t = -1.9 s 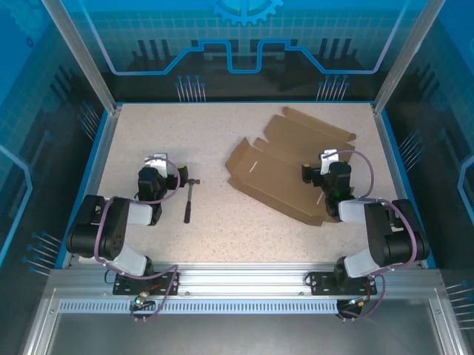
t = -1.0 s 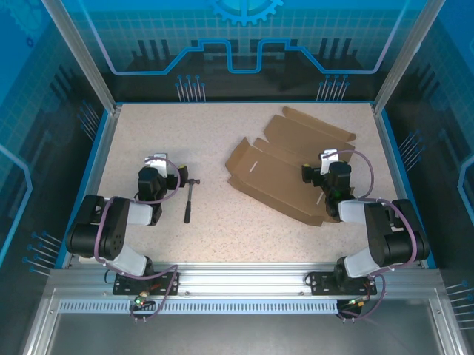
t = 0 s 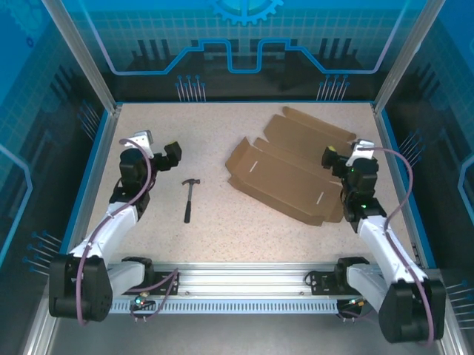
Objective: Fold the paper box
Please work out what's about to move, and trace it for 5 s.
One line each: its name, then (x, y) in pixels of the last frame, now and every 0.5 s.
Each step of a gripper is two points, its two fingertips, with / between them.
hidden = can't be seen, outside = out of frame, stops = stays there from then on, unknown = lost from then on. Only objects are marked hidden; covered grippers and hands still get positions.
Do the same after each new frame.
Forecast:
brown cardboard box blank: (290, 166) (290, 166) (290, 166) (291, 165) (285, 156) (278, 144) (272, 139) (268, 138) (266, 137) (266, 127) (267, 115)
robot's left gripper: (150, 148)/(174, 143) (216, 186)/(234, 185) (227, 185)/(239, 184) (237, 180)/(239, 180) (232, 132)/(232, 133) (223, 116)/(224, 117) (226, 109)/(226, 109) (226, 113)/(226, 113) (226, 112)/(226, 112) (214, 97)/(232, 117) (164, 96)/(189, 102)
robot's right gripper: (332, 148)/(360, 154) (274, 174)/(298, 171) (271, 177)/(294, 173) (270, 179)/(293, 175) (266, 143)/(289, 126) (270, 122)/(293, 92) (244, 166)/(255, 127) (244, 149)/(258, 115) (253, 140)/(260, 124) (284, 117)/(285, 116) (317, 103)/(318, 102)

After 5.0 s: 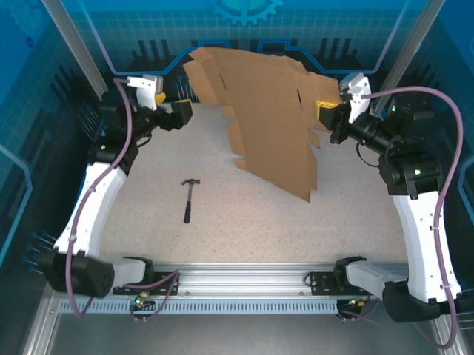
brown cardboard box blank: (267, 115) (265, 115) (264, 114) (263, 113) (262, 121) (263, 127) (266, 129) (267, 130) (267, 128) (261, 133) (256, 130)
robot's left gripper: (165, 95)/(189, 102) (182, 90)/(198, 93) (197, 82)/(199, 83) (194, 97)/(194, 98) (198, 110)/(198, 110) (199, 111)/(200, 111) (201, 111)/(201, 111) (201, 111)/(202, 111) (189, 102)/(202, 116) (198, 97)/(205, 113) (207, 105)/(207, 106)
robot's right gripper: (318, 103)/(319, 102) (324, 101)/(325, 101) (326, 102)/(326, 101) (327, 117)/(352, 106) (312, 106)/(336, 79) (288, 91)/(300, 61) (288, 89)/(291, 76) (289, 87)/(290, 84) (299, 100)/(299, 100) (297, 104)/(297, 104) (294, 101)/(294, 101)

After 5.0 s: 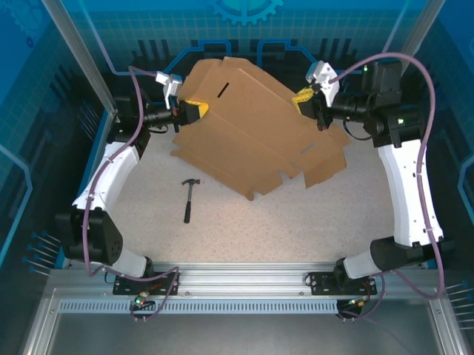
brown cardboard box blank: (256, 130) (256, 136) (256, 139) (256, 148) (258, 164) (260, 180) (268, 183) (270, 183) (270, 183) (268, 185) (265, 188)
robot's left gripper: (207, 105)/(207, 106) (209, 107)/(209, 107) (210, 109)/(210, 109) (212, 117)/(212, 117) (217, 130)/(217, 130) (230, 146)/(231, 146) (217, 148)/(225, 143) (255, 180)/(261, 181) (267, 184)/(270, 185) stops
robot's right gripper: (294, 101)/(294, 101) (288, 97)/(288, 97) (287, 96)/(288, 96) (292, 103)/(292, 103) (295, 116)/(295, 116) (296, 138)/(296, 138) (297, 144)/(298, 144) (300, 144)/(300, 143) (299, 144)/(299, 143) (291, 145)/(291, 144) (277, 158)/(277, 157)

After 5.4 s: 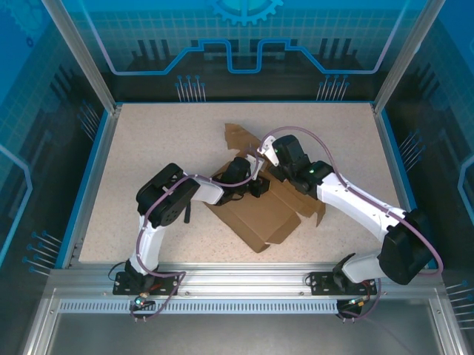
robot's left gripper: (268, 183)/(269, 184) (267, 183)/(269, 184) (249, 175)/(256, 178) (225, 162)/(235, 164) (225, 163)/(235, 165) (232, 164)/(235, 165) (243, 170)/(247, 172) (244, 170)/(249, 173) (245, 174)/(252, 178) (229, 153)/(239, 158) (227, 138)/(236, 142)
robot's right gripper: (279, 157)/(279, 157) (282, 154)/(282, 154) (283, 153)/(284, 153) (285, 149)/(285, 148) stops

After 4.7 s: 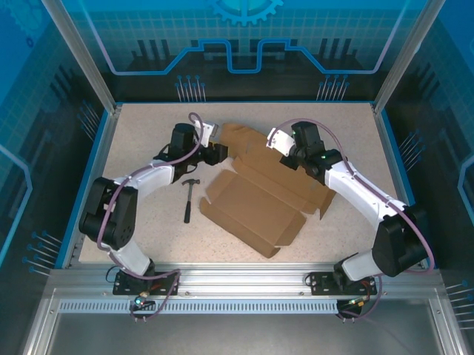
brown cardboard box blank: (264, 189) (264, 190) (264, 191) (263, 191) (263, 191) (264, 191) (267, 190) (269, 191) (272, 192) stops
robot's left gripper: (218, 146)/(228, 149) (230, 135)/(240, 139) (243, 140)/(249, 143) (247, 141)/(253, 145) (248, 138)/(251, 140) (250, 139)/(254, 141) (237, 138)/(245, 142) (210, 147)/(222, 151) (179, 137)/(192, 134) (207, 140)/(216, 139) (222, 157)/(230, 158)

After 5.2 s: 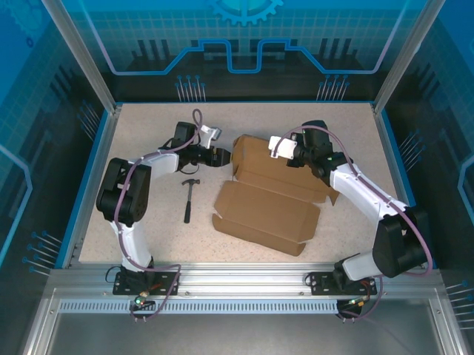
robot's left gripper: (225, 156)/(233, 158) (227, 160)/(234, 163) (225, 161)/(233, 165) (227, 153)/(235, 158) (227, 154)/(235, 159) (226, 158)/(234, 163) (229, 155)/(237, 161) (232, 151)/(239, 157) (232, 149)/(239, 154) stops

